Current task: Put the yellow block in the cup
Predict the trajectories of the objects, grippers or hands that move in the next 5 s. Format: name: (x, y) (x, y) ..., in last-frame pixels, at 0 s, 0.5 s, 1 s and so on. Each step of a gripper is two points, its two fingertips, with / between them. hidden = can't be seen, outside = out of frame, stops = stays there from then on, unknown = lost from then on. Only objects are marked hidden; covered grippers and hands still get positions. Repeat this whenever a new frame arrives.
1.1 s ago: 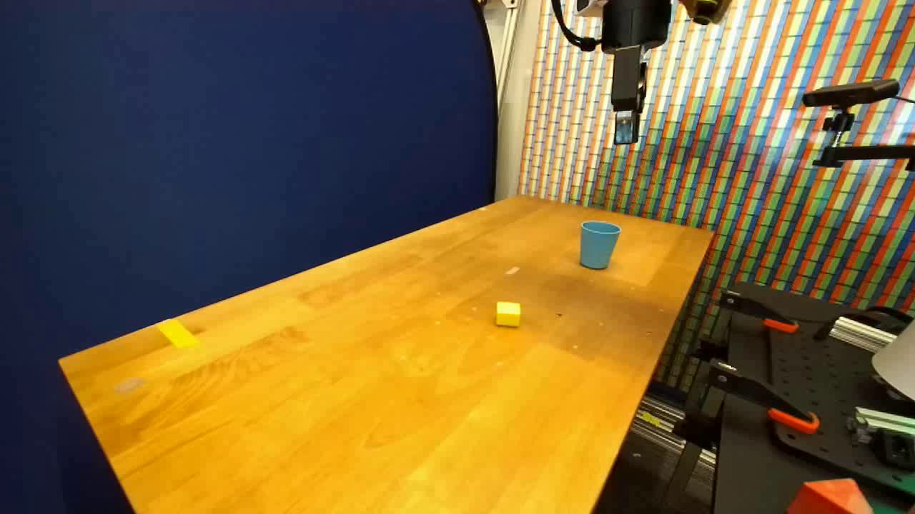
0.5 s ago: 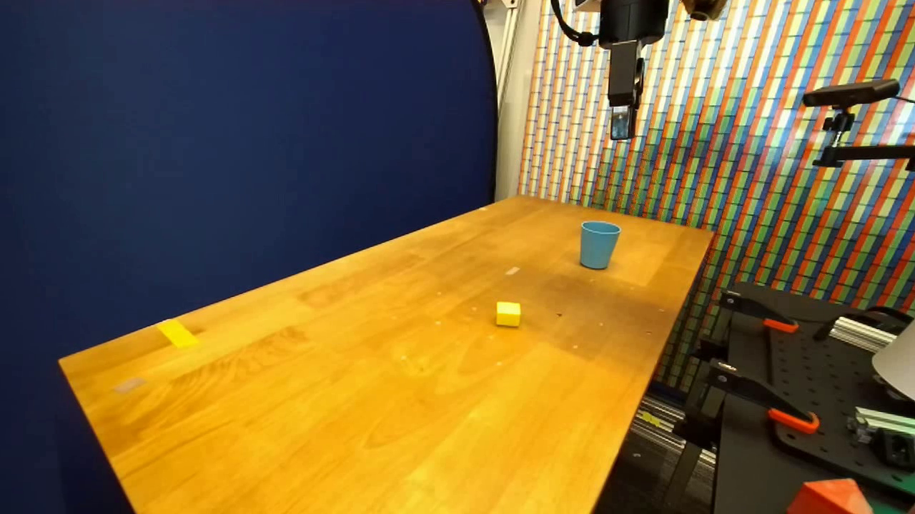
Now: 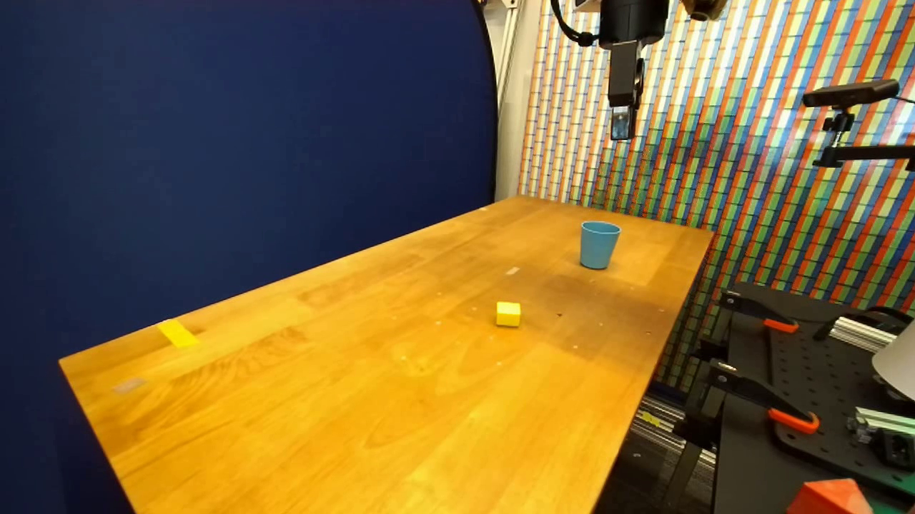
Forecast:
yellow block: (508, 314) (508, 314) (508, 314) (508, 314) (508, 314) (508, 314) (508, 314) (506, 306) (514, 248) (542, 214) (580, 211)
gripper: (625, 139)/(620, 141) (595, 159)/(583, 162) (541, 196)/(525, 205) (526, 250)/(502, 267) (526, 274)/(498, 301) (525, 279)/(499, 309) (529, 291)/(506, 319) (525, 305)/(516, 317) (520, 248)/(507, 255) (561, 202)/(545, 205) (600, 218)/(582, 219)

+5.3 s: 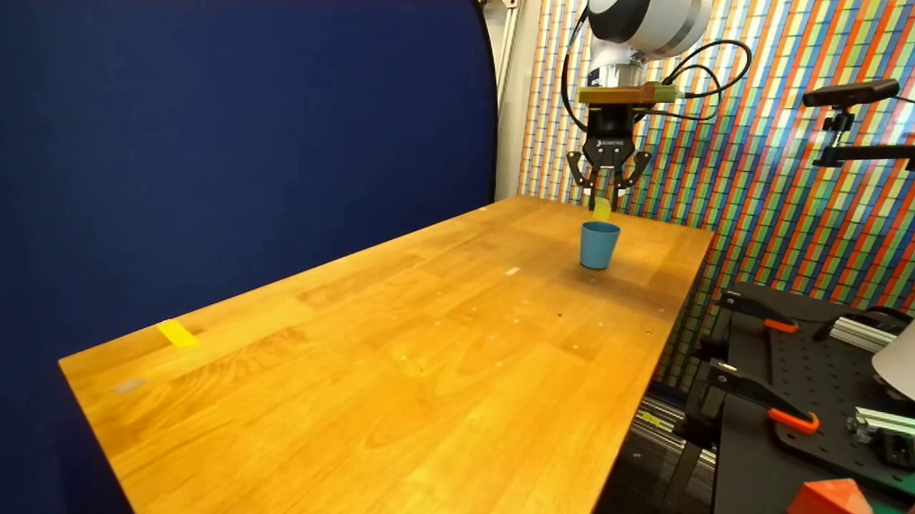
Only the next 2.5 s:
gripper: (612, 213)/(593, 212) (610, 201)/(593, 198) (607, 206)/(592, 202) (609, 214)/(594, 210) (619, 213)/(582, 205) (615, 181)/(560, 177)

